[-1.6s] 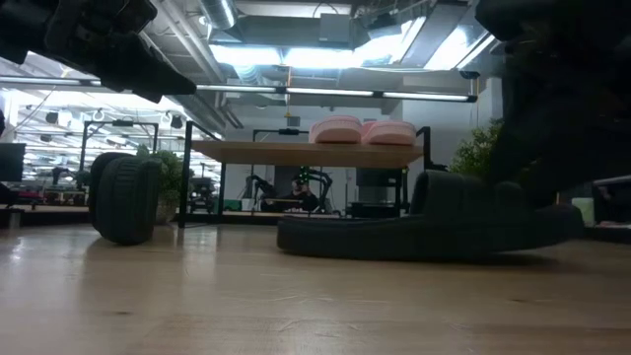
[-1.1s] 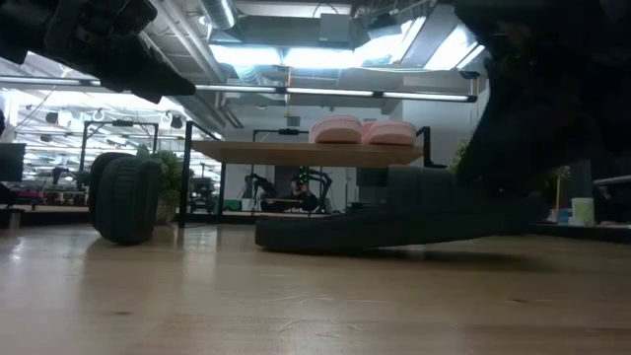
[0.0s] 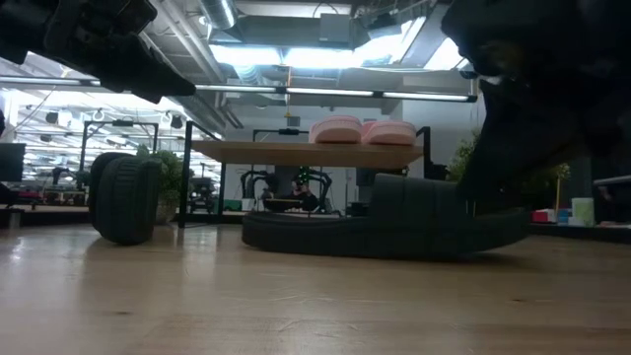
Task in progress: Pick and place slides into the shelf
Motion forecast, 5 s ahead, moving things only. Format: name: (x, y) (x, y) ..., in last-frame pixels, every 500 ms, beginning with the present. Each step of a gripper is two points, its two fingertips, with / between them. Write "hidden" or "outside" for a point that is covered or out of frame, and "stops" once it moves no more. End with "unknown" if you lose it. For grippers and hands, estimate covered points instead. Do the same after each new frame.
black slide sandal: (390, 223) (399, 225) (407, 226) (408, 227) (410, 226) (412, 224) (408, 212) (412, 173) (356, 121) (292, 96) (250, 77)
robot's left gripper: (194, 92)/(194, 92) (191, 99)/(191, 99) (191, 99)/(191, 99) (191, 99)/(191, 98) (191, 98)/(191, 98) (191, 99)/(191, 99) (191, 99)/(191, 99) (196, 82)/(196, 82) (189, 31)/(189, 31) (192, 34)/(192, 34) (206, 36)/(194, 35)
robot's right gripper: (455, 199)/(455, 200) (472, 213)/(473, 213) (488, 190)/(489, 190) (458, 179)/(483, 200) (435, 216)/(466, 237) (410, 196)/(438, 217) (425, 207)/(428, 208) (437, 135)/(439, 136) (389, 76)/(389, 78) (326, 40)/(327, 43) (297, 32)/(297, 35)

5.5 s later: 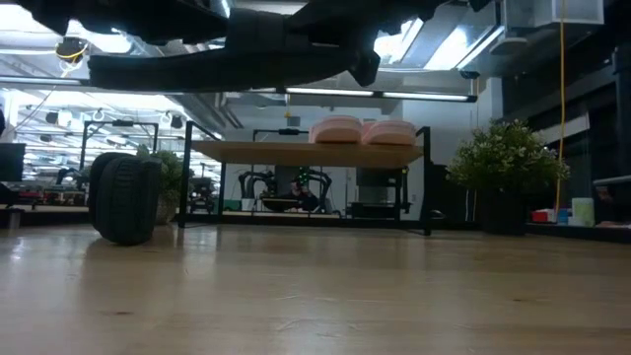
black slide sandal: (227, 57) (225, 57) (217, 48) (214, 49) (212, 47) (210, 42) (210, 41) (211, 42) (207, 49) (197, 63) (213, 54)
robot's left gripper: (237, 31)/(225, 30) (255, 40)/(243, 40) (235, 33)/(221, 33) (238, 27)/(224, 27) (244, 29)/(230, 30) (256, 25)/(244, 29) (252, 23)/(247, 25) (249, 27)/(248, 27) (248, 41)/(248, 41) (234, 38)/(233, 38) (239, 35)/(239, 35)
robot's right gripper: (286, 29)/(287, 31) (290, 24)/(289, 26) (288, 21)/(288, 23) (287, 17)/(287, 19) (286, 15)/(286, 17) (286, 14)/(286, 16) (286, 14)/(286, 16) (286, 12)/(286, 19) (285, 12)/(284, 33) (293, 42)/(296, 72) (310, 61)/(310, 62)

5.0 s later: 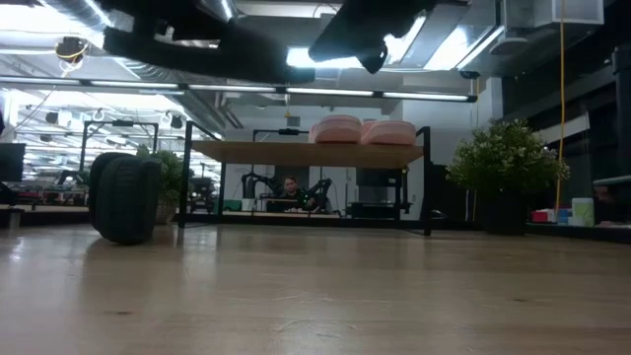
black slide sandal: (212, 55) (226, 36) (242, 53) (254, 73) (265, 94) (274, 113) (275, 122) stops
robot's left gripper: (238, 37)/(238, 37) (236, 24)/(236, 24) (236, 47)/(236, 47) (265, 56)/(265, 56) (255, 77)/(255, 77) (258, 107)/(258, 107) (258, 115)/(258, 115) (258, 118)/(258, 118) stops
robot's right gripper: (309, 58)/(309, 59) (345, 131)/(345, 131) (360, 189)/(360, 189) (355, 174)/(355, 175) (359, 174)/(359, 174) (358, 172)/(358, 172) stops

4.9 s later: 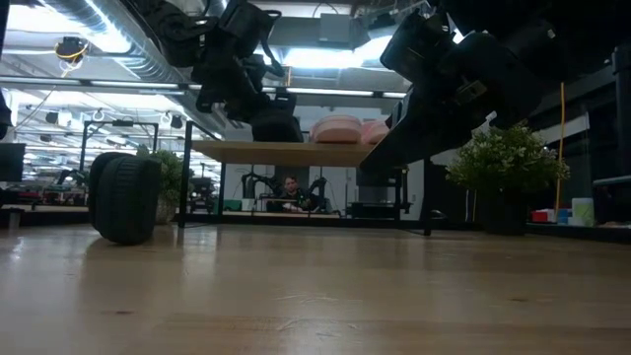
black slide sandal: (276, 126) (278, 128) (283, 129) (287, 129) (291, 130) stops
robot's left gripper: (259, 122)/(259, 122) (262, 127)/(262, 127) (269, 125)/(269, 125) (275, 124)/(275, 124) (276, 123)/(280, 124) (272, 124)/(284, 126) (275, 114)/(287, 117) (273, 86)/(284, 89) (232, 42)/(243, 46) (210, 22)/(220, 22) outside

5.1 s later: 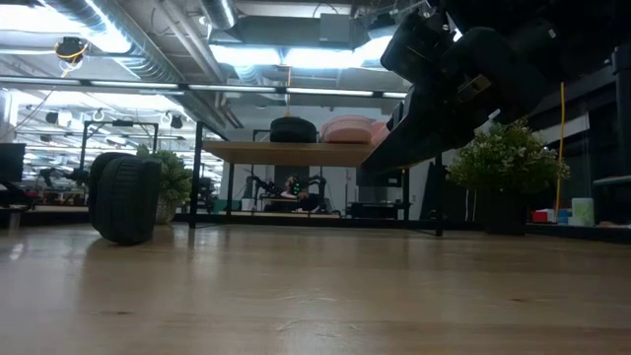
robot's left gripper: outside outside outside outside outside (28, 48)/(28, 48) (41, 77)/(41, 77) (44, 78)/(46, 81) (49, 124)/(60, 130) (72, 152)/(83, 157) (77, 175)/(89, 181)
robot's right gripper: (358, 170)/(358, 170) (358, 170)/(358, 170) (358, 170)/(358, 170) (362, 168)/(362, 169) (371, 166)/(370, 167) stops

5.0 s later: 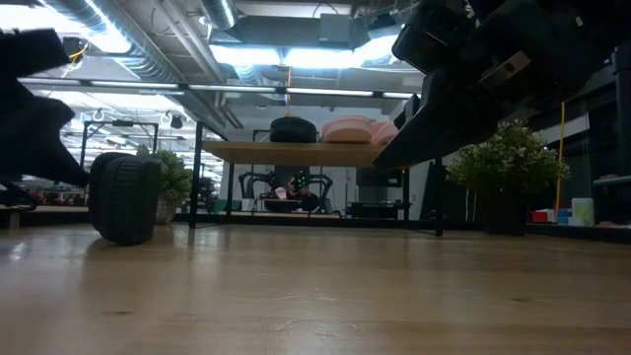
black slide sandal: (125, 198) (126, 198) (128, 198) (132, 195) (120, 173) (119, 119) (162, 55) (226, 26) (243, 44) (241, 70) (243, 100)
robot's left gripper: (77, 175)/(89, 181) (92, 189)/(105, 194) (101, 190)/(114, 195) (108, 192)/(109, 192) (126, 165)/(126, 165) (120, 114)/(120, 114) (181, 57)/(181, 57) (243, 6)/(243, 6) (239, 39)/(239, 39) (240, 56)/(240, 56) (243, 88)/(243, 88)

